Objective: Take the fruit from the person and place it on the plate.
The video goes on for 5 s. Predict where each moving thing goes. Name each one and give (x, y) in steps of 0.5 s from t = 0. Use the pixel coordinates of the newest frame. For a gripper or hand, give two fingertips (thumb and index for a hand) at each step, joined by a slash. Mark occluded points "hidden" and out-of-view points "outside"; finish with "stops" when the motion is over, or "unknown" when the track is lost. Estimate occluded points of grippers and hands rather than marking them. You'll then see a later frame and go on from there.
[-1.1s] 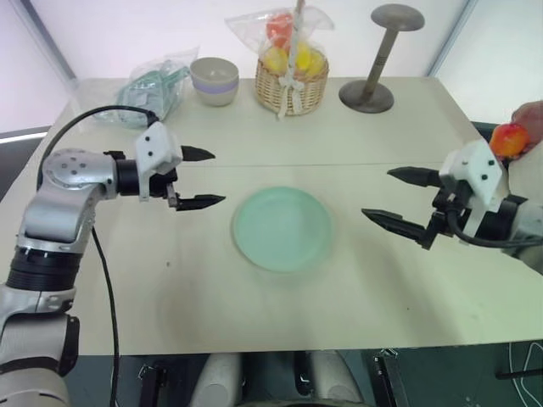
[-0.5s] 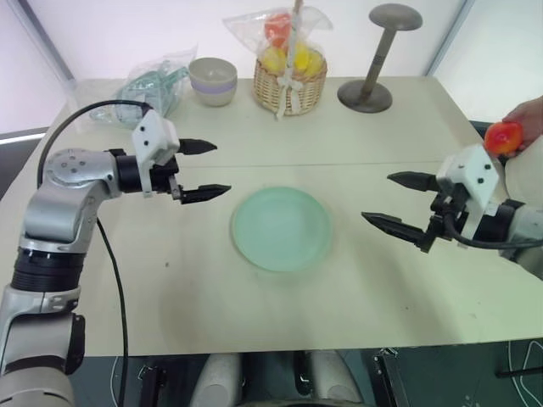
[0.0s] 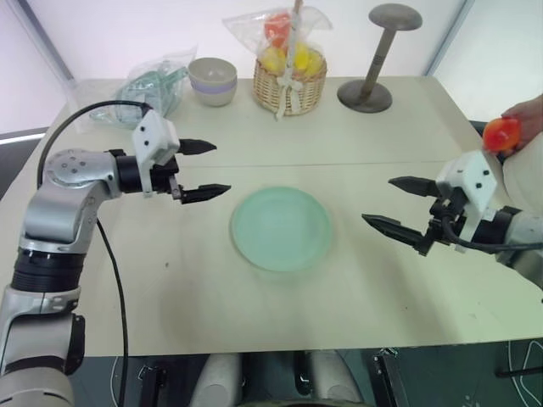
red-yellow apple: (501, 135) (377, 99) (346, 121) (338, 133) (339, 130) (340, 127) (344, 125) (347, 124) (345, 137) (316, 191) (298, 218)
left gripper: (217, 148)/(232, 187) (219, 147)/(234, 185) (220, 143)/(237, 181) (222, 141)/(239, 179) (223, 141)/(241, 179) (221, 143)/(239, 181) (220, 142)/(238, 180) (218, 141)/(238, 179) (218, 142)/(238, 180) (220, 158)/(235, 196) (216, 173)/(226, 213)
right gripper: (388, 181)/(361, 215) (392, 176)/(363, 210) (388, 170)/(356, 194) (381, 162)/(346, 178) (377, 137)/(342, 150) (363, 123)/(328, 137) (356, 118)/(322, 131) (352, 116)/(321, 127) (349, 128)/(319, 143) (316, 178)/(295, 203) (298, 199)/(282, 227)
person's hand: (502, 115)/(498, 153) (372, 81)/(361, 103) (359, 100)/(325, 121) (351, 109)/(312, 142) (354, 105)/(311, 140) (356, 103)/(311, 139) (359, 100)/(315, 139) (362, 99)/(316, 140) (390, 110)/(351, 137) (474, 141)/(467, 140) (493, 151)/(490, 147)

